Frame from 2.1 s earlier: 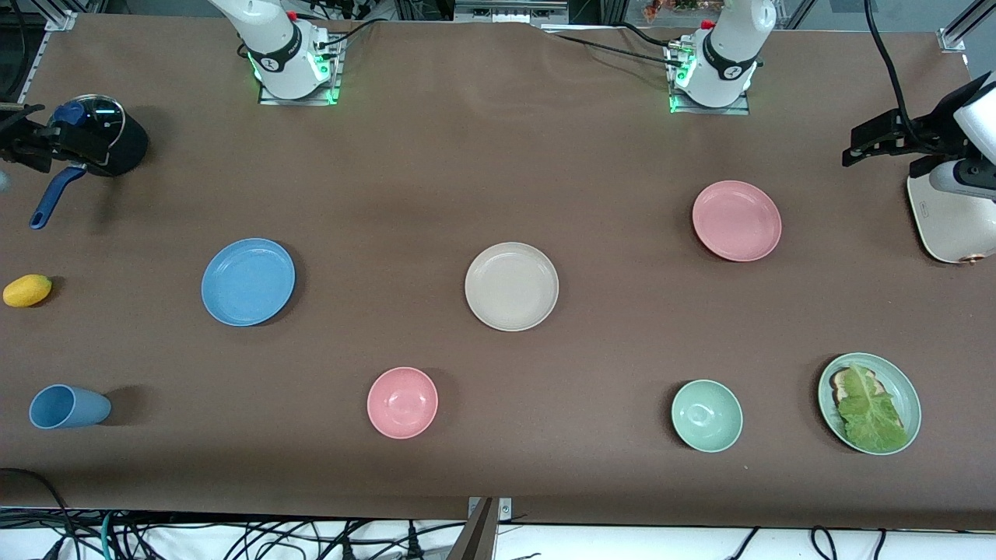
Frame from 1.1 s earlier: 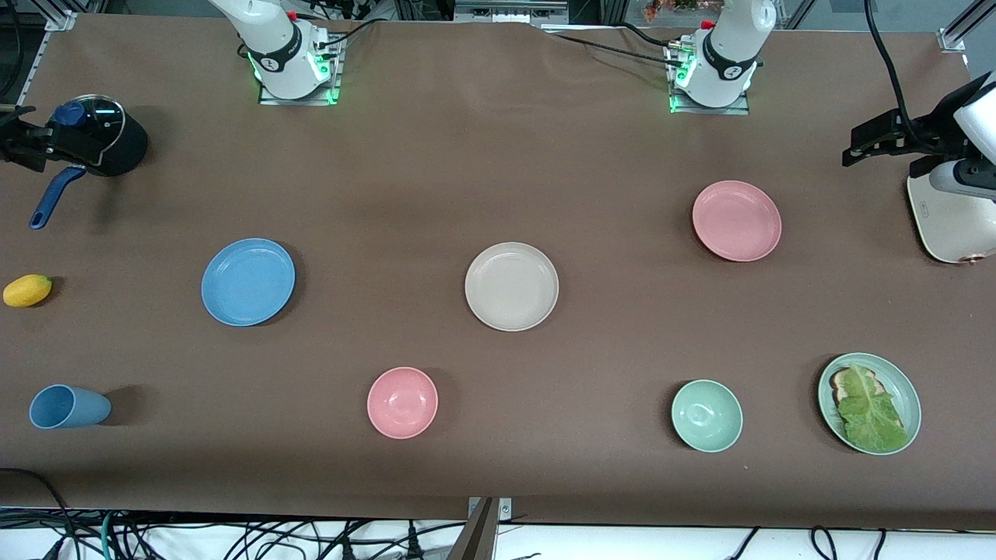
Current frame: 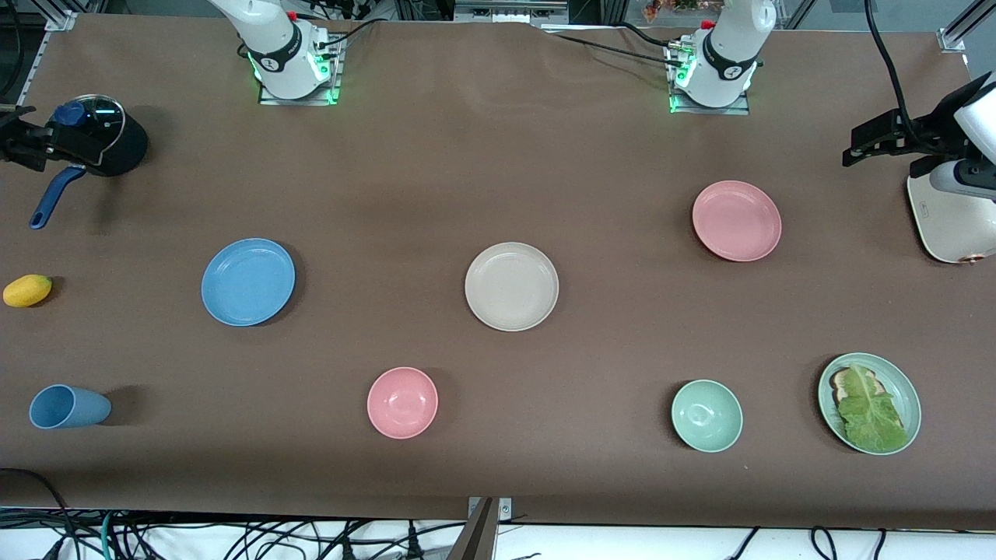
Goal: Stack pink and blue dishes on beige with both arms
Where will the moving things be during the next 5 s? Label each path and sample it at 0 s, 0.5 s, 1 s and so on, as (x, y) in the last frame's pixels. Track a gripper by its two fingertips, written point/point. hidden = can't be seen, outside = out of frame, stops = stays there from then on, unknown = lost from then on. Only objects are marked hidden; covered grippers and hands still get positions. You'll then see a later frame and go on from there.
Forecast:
robot's left gripper: (846, 159)/(908, 170) (846, 159)/(909, 170) (845, 164)/(906, 174) (819, 228)/(874, 236) (783, 272)/(831, 279) (779, 271)/(828, 279) (805, 257)/(853, 261) (838, 226)/(883, 233) (821, 220)/(862, 227) (816, 221)/(853, 229) (809, 229)/(841, 238)

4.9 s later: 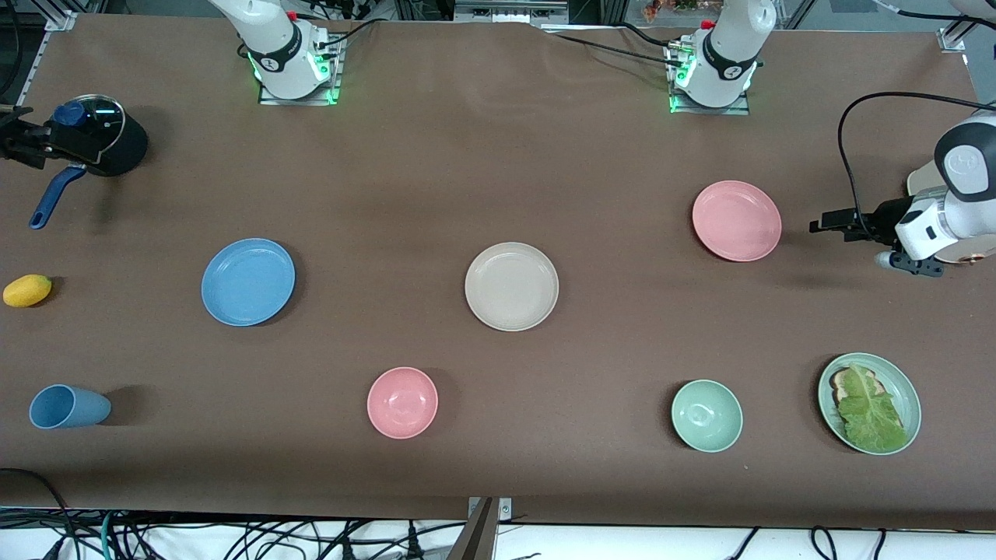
robot's left gripper: (812, 228)/(844, 236) (795, 231)/(824, 240) (790, 233)/(817, 241) (779, 233)/(807, 242) (769, 229)/(797, 238) (763, 224)/(789, 232) (762, 222)/(787, 230) (766, 226)/(775, 229) (771, 227)/(772, 228) (774, 230)/(776, 230) (775, 238)/(776, 239)

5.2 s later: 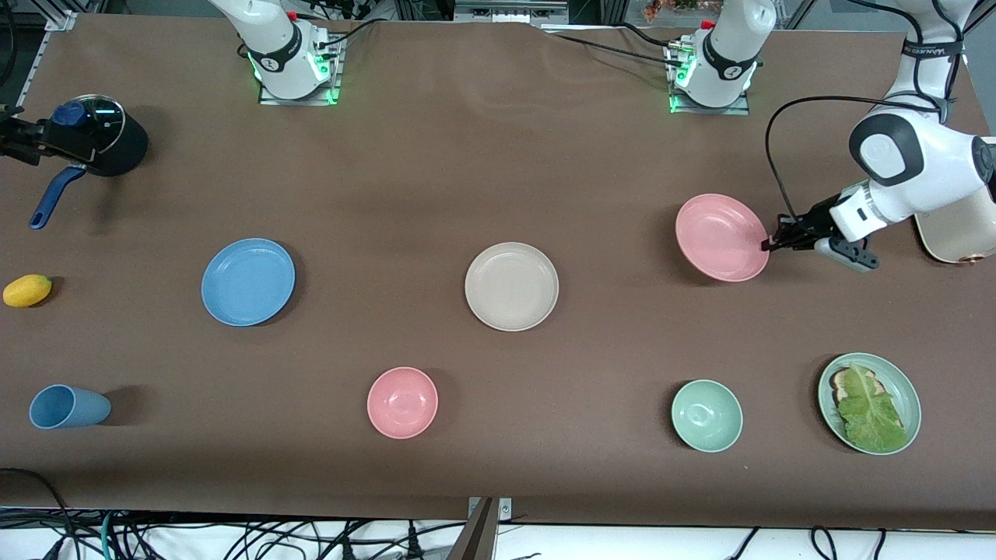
pink plate: (722, 238) (676, 268) (616, 271) (558, 272) (525, 273) (515, 276) (512, 280) stops
robot's left gripper: (764, 247)/(766, 248) (720, 274)/(722, 275) (656, 278)/(658, 278) (601, 263)/(603, 262) (568, 260)/(570, 260) (555, 262)/(557, 262) (554, 267)/(556, 266) (549, 269)/(560, 267) (545, 276)/(565, 271) (576, 284)/(598, 281) (618, 294)/(642, 295)
robot's right gripper: (41, 159)/(100, 164) (41, 159)/(100, 164) (42, 159)/(101, 163) (42, 158)/(101, 163) (42, 158)/(102, 163) (43, 158)/(102, 163) (42, 158)/(101, 162) (40, 155)/(98, 160) (41, 156)/(99, 162) (64, 206)/(115, 215) (119, 242)/(159, 251)

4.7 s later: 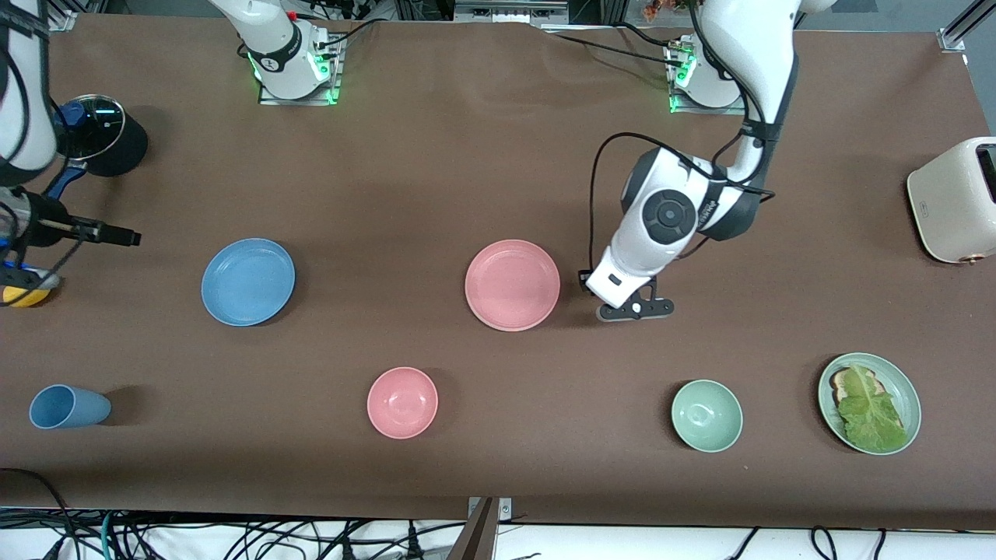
blue plate: (247, 282) (247, 282) (248, 282) (251, 283) (254, 285) (267, 286) (309, 290) (416, 296) (495, 297) (509, 287) (510, 284)
robot's left gripper: (592, 290)/(616, 288) (643, 300)/(668, 302) (696, 311)/(731, 314) (742, 316)/(786, 320) (750, 310)/(794, 315) (767, 272)/(815, 278) (783, 244)/(834, 247) (810, 215)/(864, 219) (830, 197)/(882, 199) (824, 170)/(879, 173) (829, 154)/(892, 157)
robot's right gripper: (89, 230)/(136, 239) (146, 250)/(180, 258) (183, 268)/(209, 272) (199, 275)/(220, 279) (215, 280)/(220, 280) (220, 287)/(221, 287) (264, 294)/(265, 294) (367, 294)/(369, 294) (455, 290)/(457, 291) (465, 280)/(467, 280) (453, 274)/(468, 274)

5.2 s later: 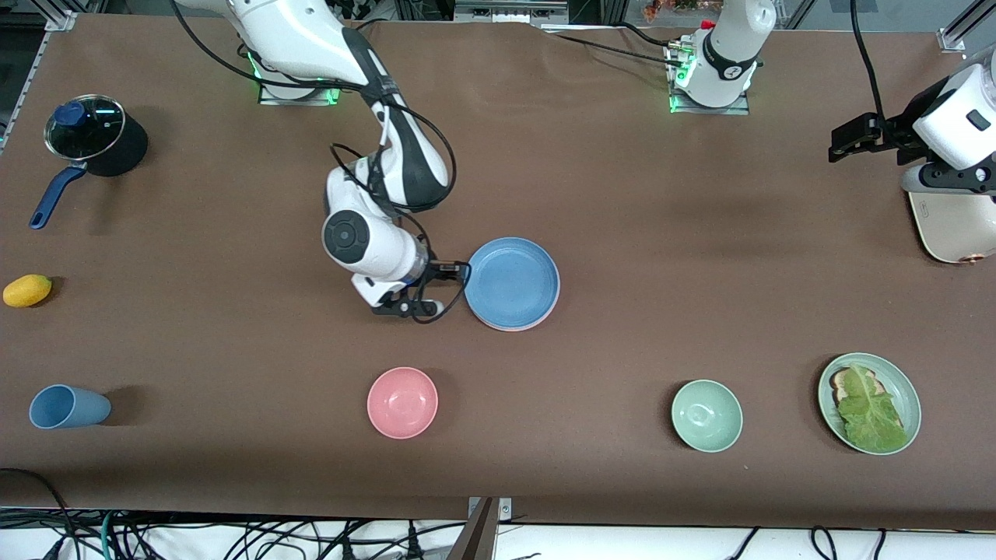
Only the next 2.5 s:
robot's right gripper: (432, 278)/(458, 278) (252, 267)/(303, 268) (105, 216)/(165, 223) (23, 188)/(83, 193) (36, 184)/(96, 189) (32, 184)/(93, 190)

